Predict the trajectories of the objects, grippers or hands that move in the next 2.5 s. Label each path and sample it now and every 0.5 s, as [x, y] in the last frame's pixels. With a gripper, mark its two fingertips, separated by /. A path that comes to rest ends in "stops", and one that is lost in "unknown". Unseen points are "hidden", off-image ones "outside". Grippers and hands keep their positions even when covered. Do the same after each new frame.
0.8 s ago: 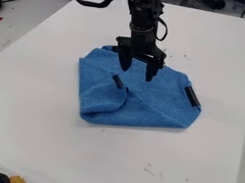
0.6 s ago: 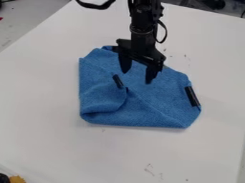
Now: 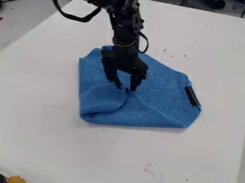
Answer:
blue cloth with black tape: [135, 90] [134, 90] [134, 89] [131, 89] [122, 91] [110, 93]
black robot gripper: [111, 81]/[132, 91] [105, 84]/[125, 92] [111, 86]/[116, 88] [86, 77]/[90, 79] [53, 86]/[58, 87] [21, 94]/[32, 96]

